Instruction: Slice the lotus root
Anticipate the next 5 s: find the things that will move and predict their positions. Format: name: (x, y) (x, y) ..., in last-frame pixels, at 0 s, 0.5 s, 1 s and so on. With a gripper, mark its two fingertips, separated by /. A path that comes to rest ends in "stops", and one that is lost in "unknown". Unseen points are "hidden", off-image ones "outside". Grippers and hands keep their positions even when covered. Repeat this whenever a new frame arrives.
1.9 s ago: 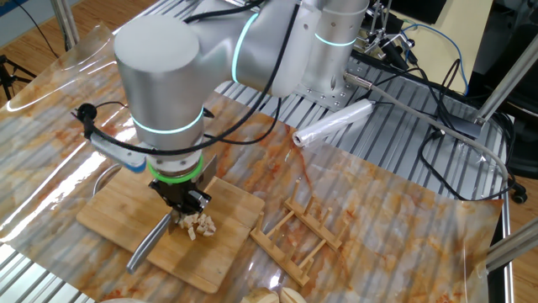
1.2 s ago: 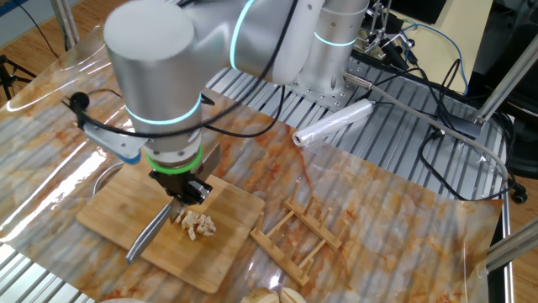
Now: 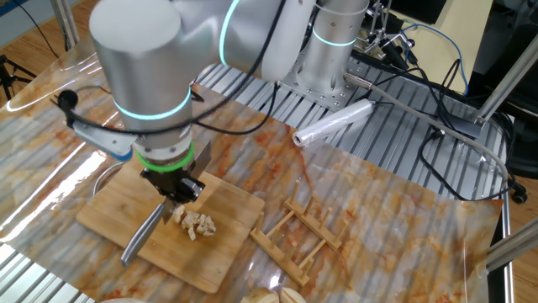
steel cleaver: (171, 201) (171, 215) (171, 214) (170, 207) (168, 193) (167, 195) (168, 203) (170, 210) (172, 205) (177, 203) (179, 203)
gripper: (178, 204)/(178, 204) (179, 219)/(178, 218) (180, 218)/(179, 218) (178, 210)/(178, 210) (176, 197)/(176, 197) (176, 200)/(176, 199) (176, 214)/(176, 214) (179, 214)/(179, 214) (179, 209)/(179, 209) (186, 207)/(185, 206) (187, 206)/(187, 205)

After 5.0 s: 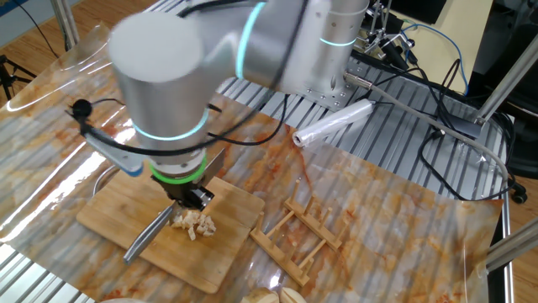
steel cleaver: (179, 203) (188, 199) (204, 195) (240, 187) (270, 190) (273, 197) (275, 207) (278, 216) stops
gripper: (186, 206)/(186, 206) (192, 203)/(191, 203) (210, 201)/(210, 200) (246, 192)/(246, 192) (272, 196)/(272, 196) (279, 203)/(278, 202) (281, 212)/(280, 212) (282, 224)/(282, 223) stops

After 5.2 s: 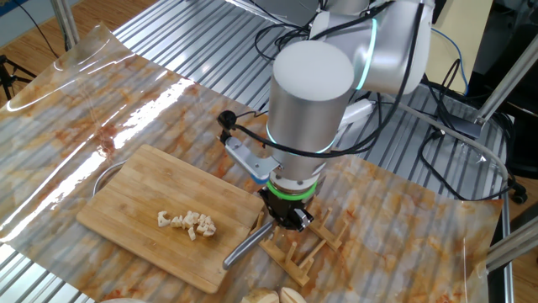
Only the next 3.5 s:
gripper: (283, 227)/(283, 227) (283, 226)/(283, 226) (287, 228)/(280, 222) (288, 217)/(281, 211) (288, 202)/(277, 191) (272, 183)/(265, 177) (244, 176)/(240, 174) (222, 172)/(222, 172)

